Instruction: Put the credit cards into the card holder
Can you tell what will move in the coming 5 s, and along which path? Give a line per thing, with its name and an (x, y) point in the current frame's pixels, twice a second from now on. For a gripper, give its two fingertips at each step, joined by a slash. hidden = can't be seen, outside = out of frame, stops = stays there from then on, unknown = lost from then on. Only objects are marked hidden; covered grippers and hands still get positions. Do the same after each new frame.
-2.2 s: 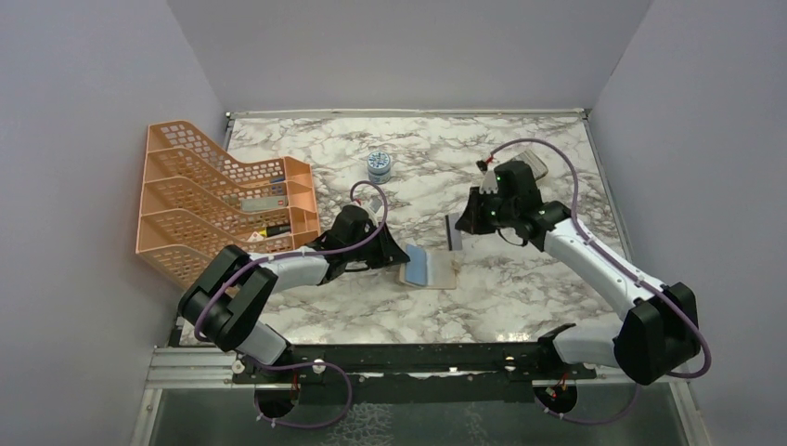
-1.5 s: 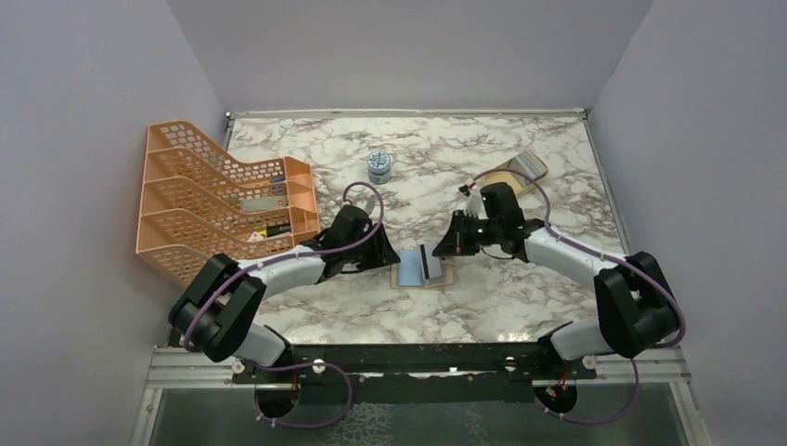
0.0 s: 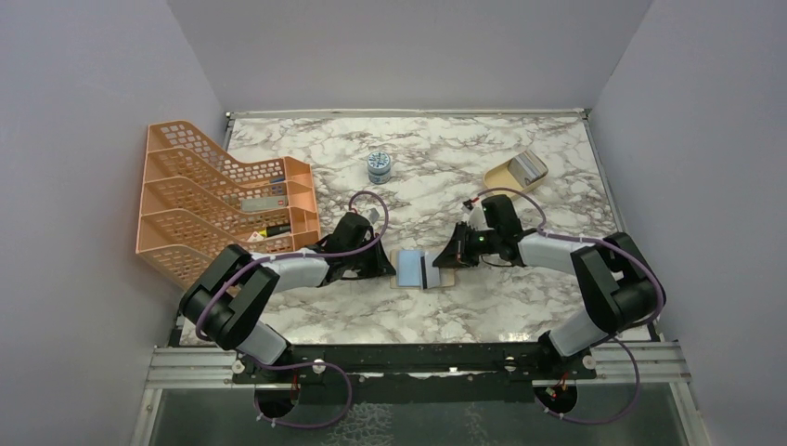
grey card with black stripe: (432, 271) (432, 271) (431, 271) (430, 270) (429, 268) (429, 267) (428, 267) (425, 267) (422, 267) (418, 268) (416, 269)
robot's right gripper: (434, 263)/(435, 264) (438, 259)/(438, 259) (435, 263)/(436, 263) (434, 264)/(435, 265) (433, 260)/(434, 261) (433, 258)/(433, 258) (429, 261)/(430, 261) (426, 257)/(431, 260) (426, 261)/(433, 263) (420, 267)/(423, 268) (418, 267)/(423, 268)

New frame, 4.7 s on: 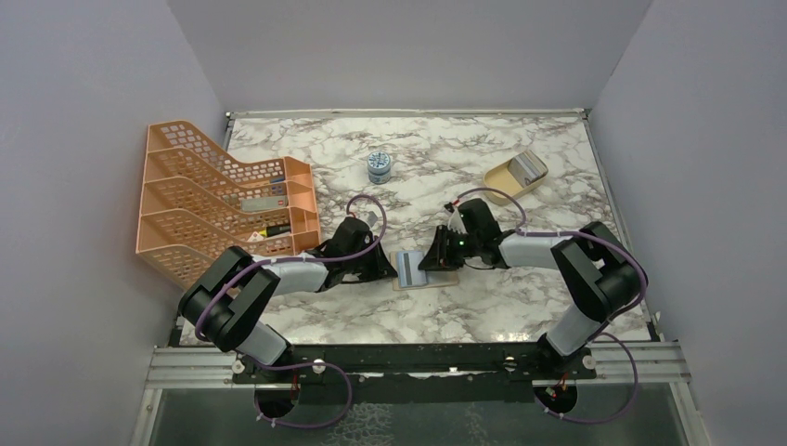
robot's left gripper: (396, 274)/(396, 273) (396, 274)/(397, 274) (387, 274)/(399, 272) (379, 257)/(407, 256) (373, 249)/(403, 256) (370, 249)/(399, 258) (366, 247)/(396, 255) (364, 246)/(393, 252) stops
robot's right gripper: (419, 267)/(422, 268) (420, 264)/(426, 265) (425, 232)/(435, 231) (468, 171)/(480, 169) (510, 165)/(525, 160) (517, 169)/(531, 163) (519, 169)/(533, 163) (521, 166)/(533, 161) (521, 169)/(533, 163) (524, 167)/(531, 164) (524, 166)/(526, 165)

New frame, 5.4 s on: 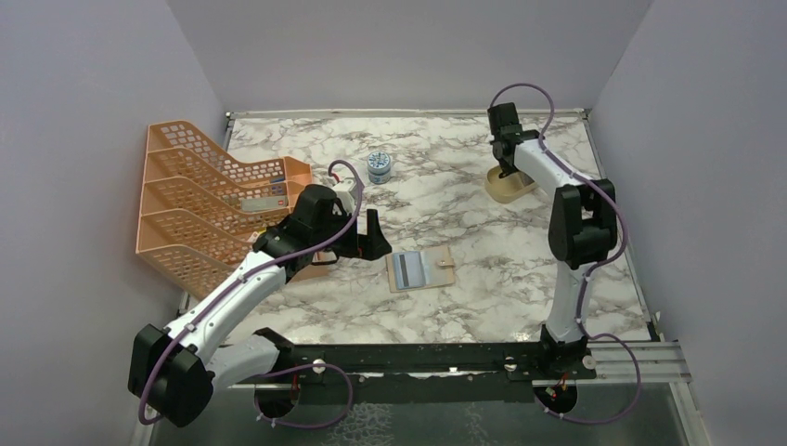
silver printed card: hidden (467, 196) (439, 214) (415, 228) (407, 233) (407, 237) (405, 239) (407, 247) (410, 258) (413, 268) (414, 269)
robot's left gripper: (362, 243)/(390, 248) (372, 239)/(397, 240) (386, 236)/(404, 233) (402, 233)/(409, 230) (406, 232)/(406, 232) (403, 235)/(406, 234) (402, 235)/(402, 235) (401, 242)/(401, 242) (406, 261)/(406, 261) (412, 263)/(412, 263) (413, 265)/(413, 265)
robot's right gripper: (520, 169)/(521, 168) (496, 179)/(497, 179) (442, 209)/(442, 209) (418, 228)/(418, 228) (416, 232)/(416, 232) (416, 234)/(416, 234) (416, 238)/(418, 238) (428, 251)/(437, 251) (440, 259)/(449, 258) stops

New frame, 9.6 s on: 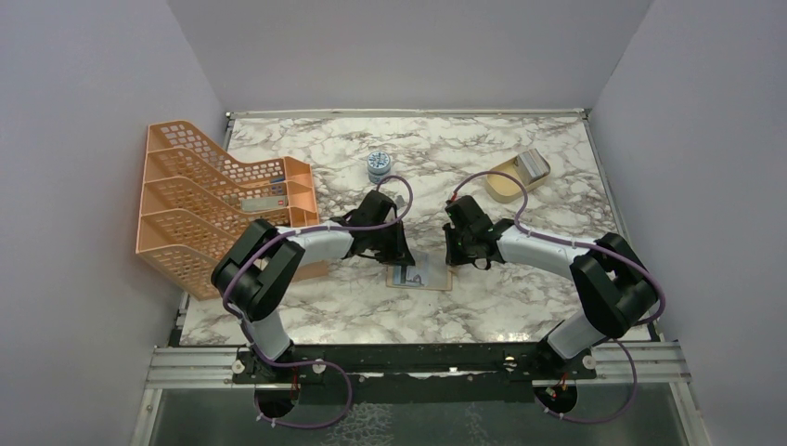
silver printed card: (416, 271) (420, 271) (422, 272) (422, 272) (422, 272) (423, 272) (424, 273) (427, 276) stops
robot's left gripper: (412, 263)/(413, 262) (418, 263)/(419, 263) (421, 265)/(421, 265) (421, 265)/(421, 264) (420, 266)/(420, 266) (421, 266)/(422, 266) (423, 266)/(423, 265) (426, 269)/(426, 269) stops
robot's right gripper: (447, 260)/(451, 260) (448, 261)/(452, 260) (443, 257)/(456, 256) (445, 268)/(458, 267) (452, 270)/(457, 269) (452, 270)/(457, 269) (453, 269)/(457, 269) (451, 270)/(460, 270) (452, 273)/(462, 273) stops

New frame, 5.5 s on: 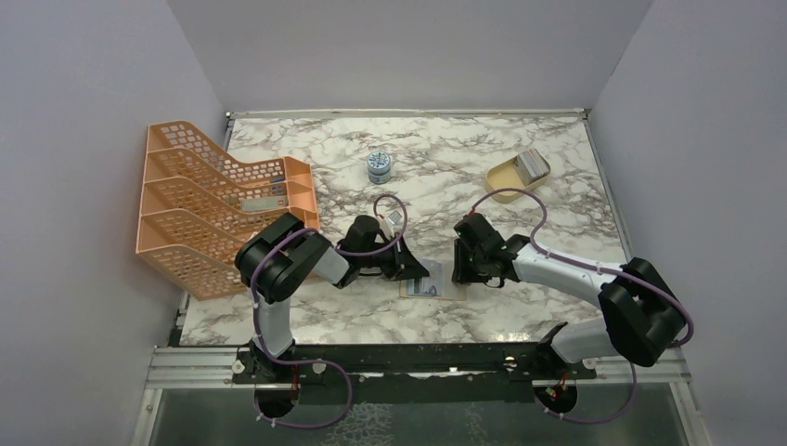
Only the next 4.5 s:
robot's left gripper: (428, 273)/(429, 272) (431, 276)/(431, 276) (433, 276)/(433, 276) (427, 271)/(434, 268) (421, 274)/(431, 270) (427, 279)/(436, 275) (428, 277)/(437, 274) (431, 277)/(440, 274) (422, 259)/(439, 256) (393, 267)/(414, 263)

